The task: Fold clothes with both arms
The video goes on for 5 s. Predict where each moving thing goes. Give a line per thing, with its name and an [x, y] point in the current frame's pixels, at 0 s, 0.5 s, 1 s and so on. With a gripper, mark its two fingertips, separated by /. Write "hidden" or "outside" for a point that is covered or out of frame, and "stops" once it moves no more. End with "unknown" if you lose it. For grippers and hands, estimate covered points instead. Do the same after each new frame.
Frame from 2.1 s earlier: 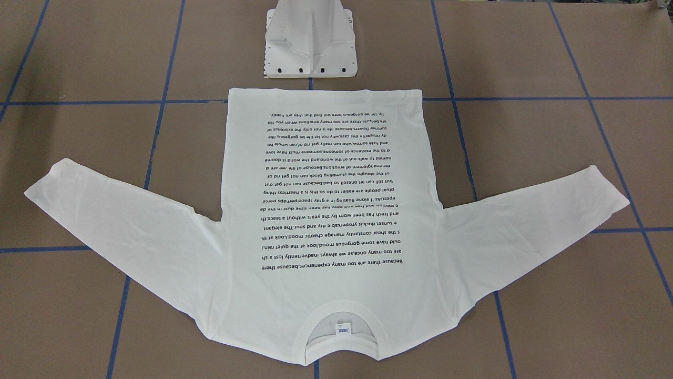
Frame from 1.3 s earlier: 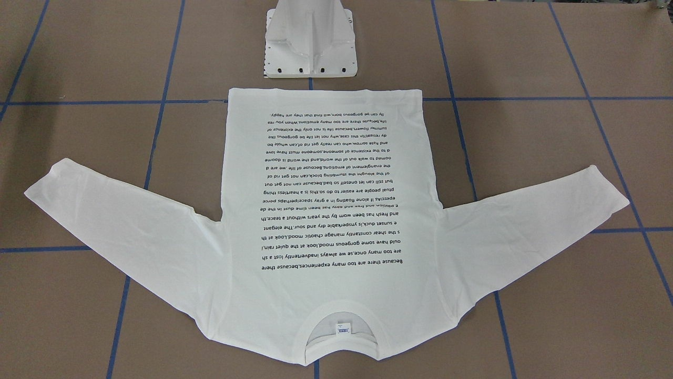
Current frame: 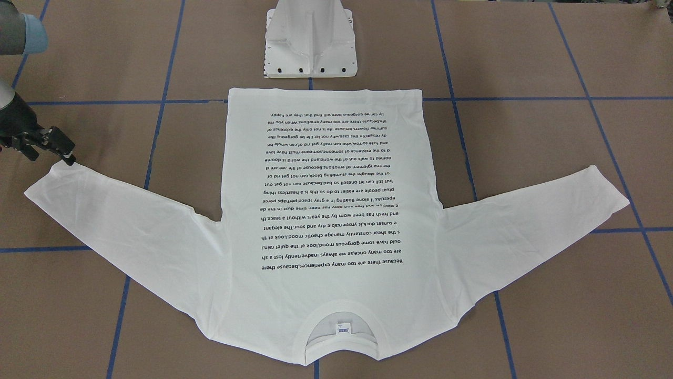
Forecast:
white long-sleeve shirt with black text: [329, 227] [329, 227] [329, 227] [329, 227] [329, 227] [330, 227] [333, 228] [341, 228] [348, 228] [353, 228] [357, 226]
robot's right gripper: [72, 163]/[37, 159] [70, 169]/[41, 164] [70, 172]/[46, 167] [69, 172]/[48, 168] [67, 173]/[52, 169] [65, 171]/[64, 170] [86, 188]/[86, 188] [156, 226]/[155, 226] [249, 242]/[248, 242] [338, 226]/[337, 226] [372, 206]/[371, 206]

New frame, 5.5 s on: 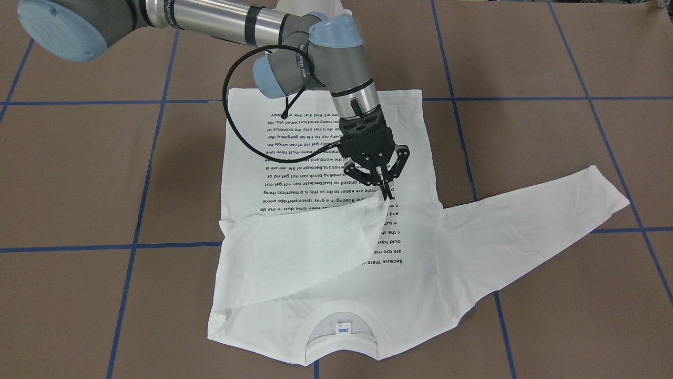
robot's left gripper: outside outside outside outside outside outside outside outside outside outside [639, 163]/[590, 147]
robot's right gripper: [393, 194]/[392, 195] [401, 180]/[400, 181] [410, 170]/[396, 175] [412, 168]/[373, 177] [387, 192]/[348, 195] [404, 211]/[366, 213] [423, 211]/[386, 212] [444, 201]/[405, 203] [427, 211]/[383, 210] [344, 234]/[296, 233] [222, 243]/[170, 250]

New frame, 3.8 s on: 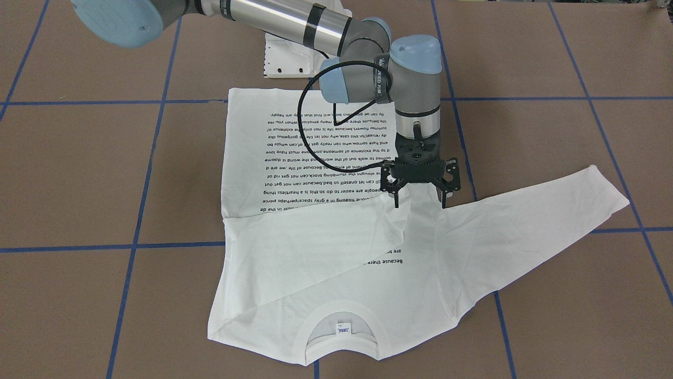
robot's left gripper: outside outside outside/[634, 142] [571, 165]/[526, 153] [461, 157]/[422, 155] [420, 173]/[385, 178] [413, 191]/[379, 200] [415, 202]/[381, 213] [428, 212]/[394, 225] [457, 220]/[422, 233] [486, 229]/[446, 238]
robot's right gripper: [441, 206]/[399, 206] [388, 225]/[342, 223] [277, 241]/[227, 245] [148, 237]/[95, 248] [54, 221]/outside [35, 217]/outside stops

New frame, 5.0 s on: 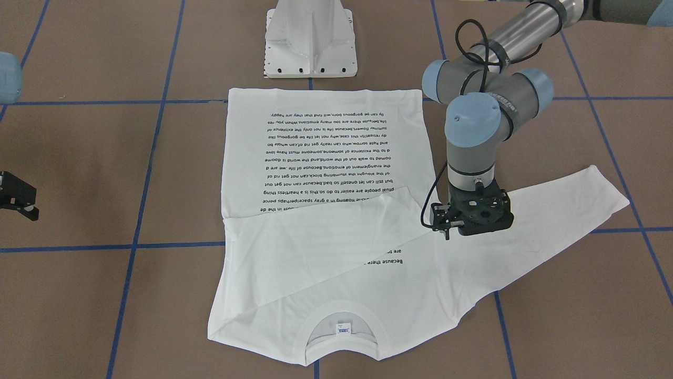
robot's left gripper: [489, 229]/[448, 237] [551, 229]/[505, 222] [617, 215]/[573, 198] [638, 187]/[599, 176] [634, 184]/[604, 178] [607, 178]/[580, 172] [598, 176]/[573, 171] [597, 176]/[576, 171] [588, 174]/[584, 173] [581, 170]/[580, 170] [551, 194]/[550, 194]
robot's right gripper: [36, 216]/outside [34, 212]/outside [1, 192]/outside outside outside stops

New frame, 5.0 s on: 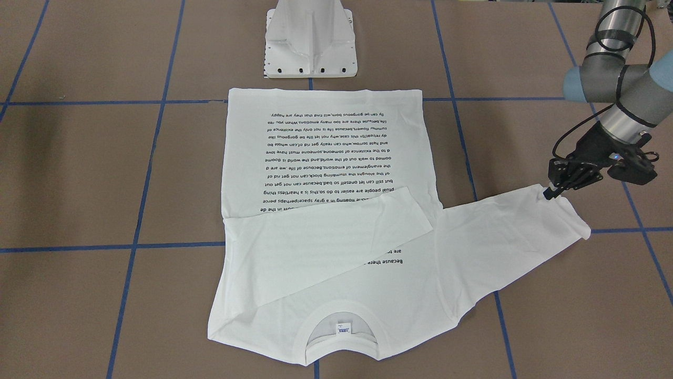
white long-sleeve shirt with black text: [355, 226] [349, 226] [342, 226] [336, 226] stops
robot's left gripper: [546, 197]/[545, 197] [449, 215]/[448, 215] [369, 203]/[368, 203] [323, 190]/[322, 190] [284, 170]/[282, 169] [287, 169]/[274, 167] [307, 170]/[270, 162] [354, 179]/[317, 168] [425, 184]/[386, 168] [463, 185]/[424, 166] [466, 185]/[427, 165]
robot's right gripper: outside outside outside outside outside outside outside [30, 198]/outside [147, 203]/[99, 204] [230, 210]/[185, 206] [282, 235]/[241, 228]

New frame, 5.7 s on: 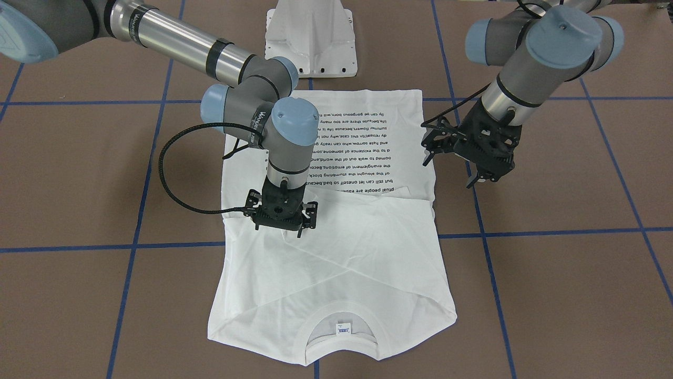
robot's left gripper: [466, 185]/[427, 164] [465, 184]/[426, 164] [464, 184]/[425, 164] [463, 184]/[425, 164] [464, 184]/[425, 164] [478, 176]/[439, 157] [482, 144]/[445, 130] [461, 122]/[427, 113] [437, 103]/[406, 98] [427, 95]/[399, 93] [427, 96]/[403, 95]
robot's right gripper: [297, 234]/[259, 227] [288, 232]/[250, 226] [263, 219]/[225, 214] [231, 214]/[192, 213] [242, 215]/[200, 217] [237, 179]/[195, 181] [244, 139]/[205, 138] [244, 102]/[209, 101] [246, 90]/[211, 89] stops

